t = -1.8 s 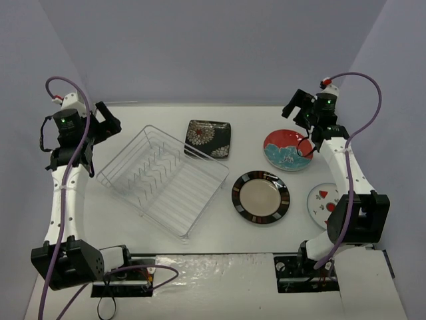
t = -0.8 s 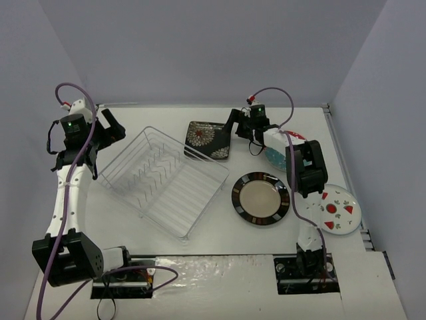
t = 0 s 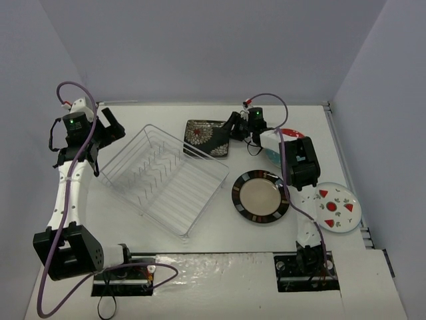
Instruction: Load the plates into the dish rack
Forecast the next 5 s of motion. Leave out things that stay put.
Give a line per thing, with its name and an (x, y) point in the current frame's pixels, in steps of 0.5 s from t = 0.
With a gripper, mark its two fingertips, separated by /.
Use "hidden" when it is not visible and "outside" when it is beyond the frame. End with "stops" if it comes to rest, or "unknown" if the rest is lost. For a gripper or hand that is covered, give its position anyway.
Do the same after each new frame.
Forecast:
black square floral plate: (206, 139) (206, 141) (212, 131) (219, 120) (217, 113) (214, 112) (212, 114) (211, 115) (208, 119) (211, 112) (217, 105)
robot's left gripper: (100, 140)/(122, 129) (99, 141)/(121, 130) (106, 134)/(128, 124) (142, 110)/(163, 107) (180, 107)/(194, 104) (193, 101)/(202, 100) (200, 105)/(207, 105) (201, 110)/(203, 110) (200, 108)/(201, 109) (203, 97)/(203, 97) (203, 89)/(200, 90)
robot's right gripper: (218, 134)/(225, 138) (223, 138)/(224, 139) (227, 134)/(228, 135) (237, 122)/(238, 123) (238, 107)/(238, 108) (232, 111)/(232, 111) (230, 109)/(231, 110) (230, 111)/(231, 112) (224, 105)/(227, 106) (217, 115)/(221, 109) (221, 115)/(222, 114)

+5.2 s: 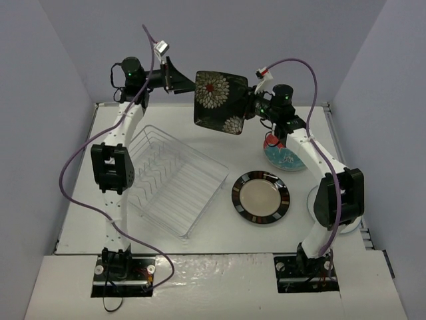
black square floral plate: (222, 102) (224, 101) (194, 116) (155, 134) (162, 126) (160, 131) (156, 134) (152, 128) (152, 130) (153, 131) (154, 133)
robot's left gripper: (195, 88)/(195, 84) (134, 85)/(156, 82) (90, 96)/(119, 91) (89, 103)/(118, 98) (89, 103)/(118, 98) (90, 102)/(118, 97) (89, 102)/(118, 97) (90, 102)/(119, 97) (90, 102)/(119, 97) (93, 102)/(121, 97) (96, 102)/(124, 98)
robot's right gripper: (228, 107)/(230, 106) (233, 106)/(236, 106) (187, 114)/(190, 113) (165, 135)/(167, 133) (171, 126)/(173, 125) (168, 135)/(171, 133) (169, 138)/(171, 136) (162, 128)/(165, 126) (163, 134)/(166, 132) (166, 137)/(169, 136) (165, 134)/(167, 132)

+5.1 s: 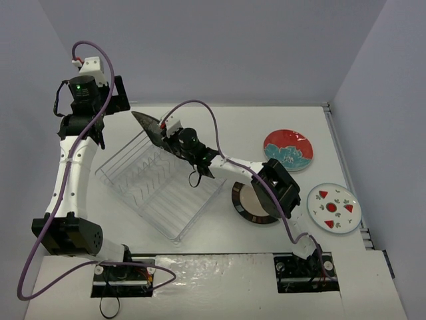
black square floral plate: (154, 133) (162, 139) (166, 141) stops
beige plate with dark striped rim: (261, 197) (261, 197) (261, 197) (261, 197) (261, 197) (261, 197) (261, 197) (261, 197) (258, 195) (258, 190) (270, 175)
robot's left gripper: (96, 102)/(124, 98) (96, 102)/(124, 98) (96, 102)/(124, 98) (101, 102)/(129, 98) (99, 109)/(127, 105) (106, 133)/(132, 127) (110, 133)/(136, 127) (111, 134)/(136, 127) (109, 134)/(135, 127) (105, 134)/(132, 126) (105, 134)/(131, 126)
robot's right gripper: (166, 135)/(168, 133) (171, 142)/(174, 140) (175, 146)/(178, 144) (168, 147)/(186, 137) (180, 122)/(206, 116) (273, 134)/(296, 146) (279, 187)/(298, 203) (276, 193)/(288, 208) (276, 191)/(281, 201) (276, 199)/(277, 202) (286, 191)/(287, 192)

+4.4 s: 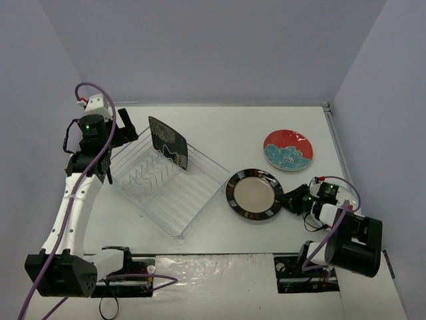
beige plate with dark striped rim: (255, 194) (267, 179) (278, 164) (287, 145) (254, 134) (228, 132) (213, 132) (209, 128) (206, 131) (200, 141) (183, 146)
robot's left gripper: (106, 134)/(132, 126) (105, 134)/(131, 126) (104, 133)/(130, 126) (104, 133)/(130, 125) (130, 122)/(152, 119) (186, 131)/(199, 133) (188, 125)/(198, 128) (189, 121)/(190, 121) (191, 121)/(191, 121) (186, 117)/(196, 120) (103, 114)/(129, 106)
robot's right gripper: (276, 199)/(277, 201) (281, 197)/(282, 199) (289, 184)/(290, 185) (316, 149)/(317, 150) (278, 128)/(279, 129) (258, 126)/(259, 126) (236, 128)/(237, 129) (233, 119)/(234, 119) (220, 126)/(222, 125) (214, 132)/(216, 131) (193, 137)/(195, 135)

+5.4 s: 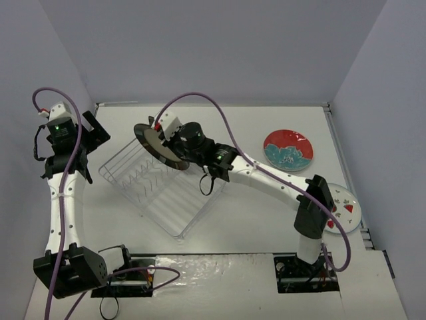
robot's right gripper: (168, 138)/(170, 135) (162, 138)/(164, 135) (167, 132)/(170, 130) (169, 139)/(172, 136) (171, 138)/(174, 136) (157, 139)/(172, 126) (164, 116)/(188, 101) (275, 100)/(298, 108) (312, 131)/(327, 146) (306, 145)/(317, 161) (300, 148)/(309, 162)

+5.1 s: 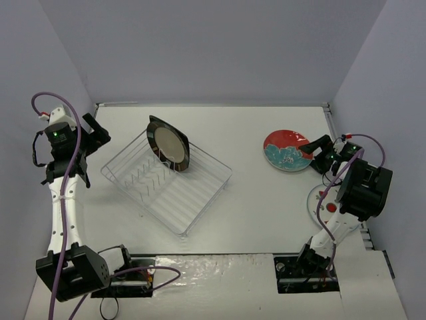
red plate with teal flower: (288, 150) (288, 150) (284, 150) (288, 140) (271, 113) (223, 86) (169, 131) (155, 147) (158, 145) (160, 143) (157, 150)
robot's left gripper: (83, 145)/(106, 131) (82, 145)/(104, 131) (81, 145)/(103, 131) (82, 144)/(104, 130) (83, 143)/(105, 130) (84, 143)/(106, 129) (85, 147)/(107, 132) (81, 146)/(104, 132) (78, 149)/(100, 134) (76, 152)/(99, 136) (76, 153)/(99, 137)
robot's right gripper: (300, 148)/(308, 162) (300, 150)/(305, 160) (300, 159)/(301, 160) (302, 153)/(303, 154) (303, 110)/(304, 111) (251, 66)/(253, 67) (181, 108)/(182, 107) (160, 127)/(161, 126) (156, 128)/(158, 126) (158, 126)/(160, 124) (155, 134)/(156, 132)

